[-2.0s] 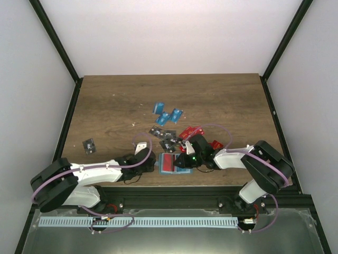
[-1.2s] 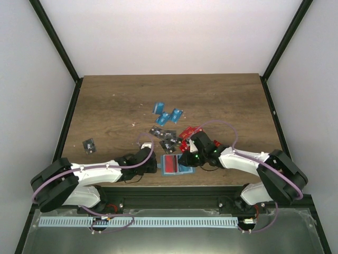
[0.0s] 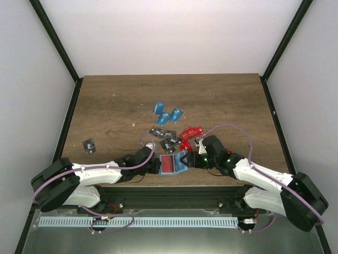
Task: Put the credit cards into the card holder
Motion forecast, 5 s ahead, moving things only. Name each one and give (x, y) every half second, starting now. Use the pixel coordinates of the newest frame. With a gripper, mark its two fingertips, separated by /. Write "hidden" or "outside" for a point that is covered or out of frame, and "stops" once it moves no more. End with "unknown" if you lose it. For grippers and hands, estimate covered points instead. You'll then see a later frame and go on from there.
teal card holder: (175, 163) (171, 163) (169, 164) (168, 165) stops
robot's left gripper: (161, 163)/(161, 163) (162, 163)/(162, 163) (162, 163)/(162, 163) (160, 164)/(160, 164) (159, 164)/(160, 164) (158, 152)/(166, 153) (162, 151)/(165, 151) (163, 156)/(164, 156) (160, 158)/(160, 158) stops
robot's right gripper: (180, 160)/(189, 161) (175, 162)/(182, 162) (166, 165)/(173, 164) (164, 165)/(170, 165) (165, 164)/(169, 164) (164, 165)/(168, 164) (164, 167)/(167, 166) (163, 168)/(166, 167) (160, 167)/(163, 166) (159, 165)/(161, 164) (158, 165)/(160, 164)

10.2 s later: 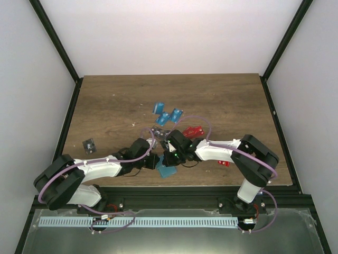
robot's left gripper: (159, 159)/(159, 159) (161, 158)/(161, 158) (162, 157)/(162, 157) (162, 157)/(162, 157) (162, 157)/(162, 157) (161, 156)/(161, 156) (161, 156)/(161, 156) (162, 156)/(162, 156) (162, 156)/(162, 156) (162, 156)/(162, 156) (149, 143)/(160, 145)
robot's right gripper: (166, 164)/(166, 164) (168, 164)/(168, 164) (169, 166)/(169, 166) (168, 165)/(168, 165) (167, 163)/(167, 163) (166, 162)/(166, 162) (166, 161)/(166, 161) (167, 161)/(167, 161) (168, 163)/(168, 163) (166, 163)/(168, 162) (157, 155)/(174, 150)

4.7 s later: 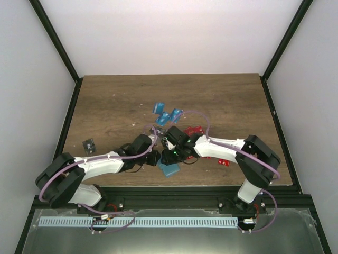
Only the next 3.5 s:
robot's left gripper: (159, 155)/(161, 156) (138, 127)/(156, 130) (102, 119)/(124, 114) (96, 121)/(118, 117) (93, 131)/(115, 129) (88, 128)/(108, 126) (92, 116)/(112, 115) (94, 116)/(113, 114)
robot's right gripper: (162, 162)/(168, 160) (160, 135)/(179, 131) (190, 105)/(211, 105) (202, 124)/(223, 120) (207, 131)/(228, 126) (219, 127)/(240, 126) (221, 119)/(241, 118) (220, 117)/(239, 116)

